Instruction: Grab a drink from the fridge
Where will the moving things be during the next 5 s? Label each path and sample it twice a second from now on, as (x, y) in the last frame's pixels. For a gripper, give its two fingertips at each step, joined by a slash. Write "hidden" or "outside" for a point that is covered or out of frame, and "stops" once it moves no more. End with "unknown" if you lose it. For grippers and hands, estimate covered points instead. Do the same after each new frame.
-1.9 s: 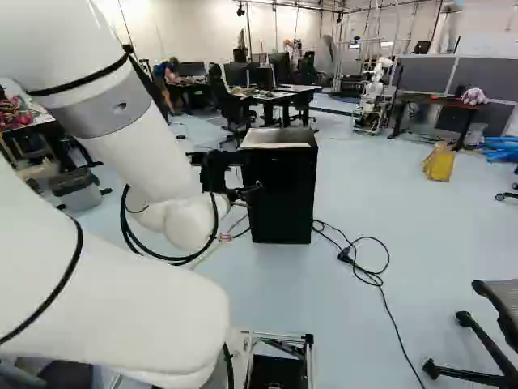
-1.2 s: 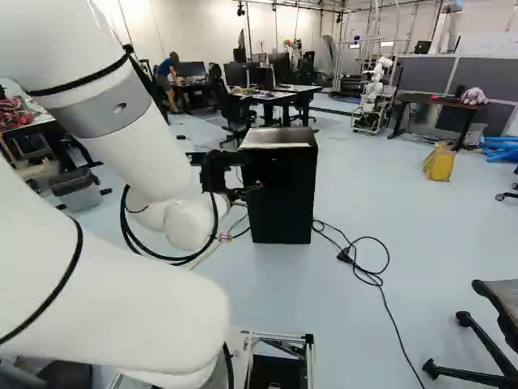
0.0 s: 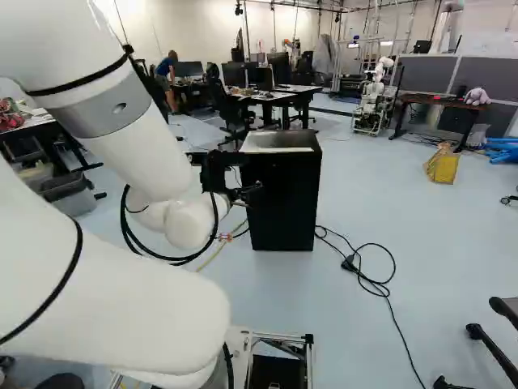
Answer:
black mini fridge door: (282, 200) (284, 204) (287, 207) (291, 211) (295, 215) stops
robot gripper with orange fingertips: (252, 158)/(262, 184) (252, 158)/(262, 184) (252, 158)/(262, 184) (252, 158)/(262, 184) (252, 158)/(262, 184) (252, 158)/(262, 184) (249, 157)/(260, 182) (245, 157)/(257, 180) (241, 159)/(254, 180) (237, 161)/(253, 182) (231, 163)/(250, 182)

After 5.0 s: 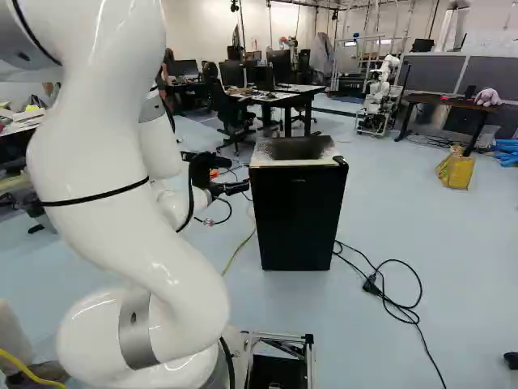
robot gripper with orange fingertips: (231, 163)/(250, 182) (228, 168)/(249, 184) (228, 171)/(251, 186) (233, 173)/(254, 186) (236, 174)/(256, 185) (237, 172)/(257, 184) (240, 171)/(259, 184) (243, 171)/(262, 184) (246, 171)/(265, 184) (249, 171)/(268, 184) (251, 171)/(270, 185)

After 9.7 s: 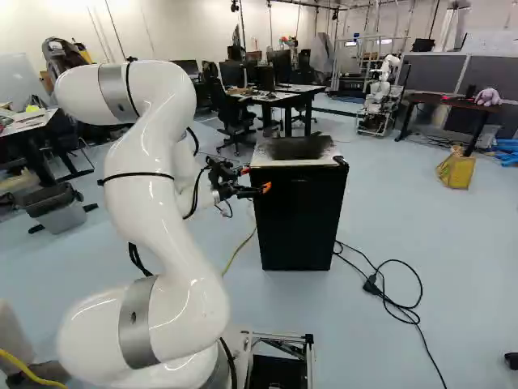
black mini fridge door: (297, 217) (299, 223) (300, 229) (302, 233) (303, 235) (303, 235) (303, 234) (305, 236) (307, 239) (310, 241) (315, 244)
robot gripper with orange fingertips: (253, 169)/(271, 183) (254, 175)/(273, 189) (256, 182)/(276, 195) (257, 187)/(277, 200) (257, 192)/(278, 205) (259, 194)/(280, 208) (264, 196)/(284, 211) (269, 198)/(290, 215) (277, 201)/(297, 220) (287, 206)/(306, 228) (298, 211)/(315, 237)

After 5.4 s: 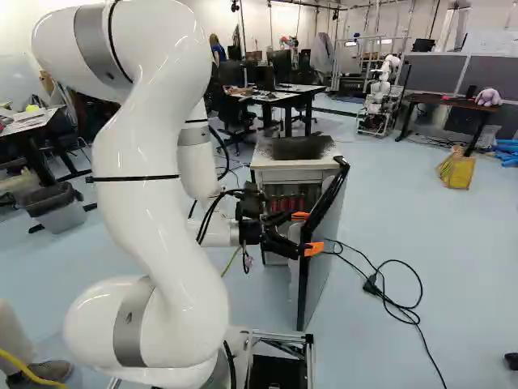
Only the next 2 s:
black mini fridge door: (320, 246) (327, 250) (338, 250) (349, 251) (358, 251)
robot gripper with orange fingertips: (311, 216)/(324, 246) (326, 223)/(336, 257) (346, 226)/(351, 263) (365, 229)/(366, 268) (381, 231)/(378, 273)

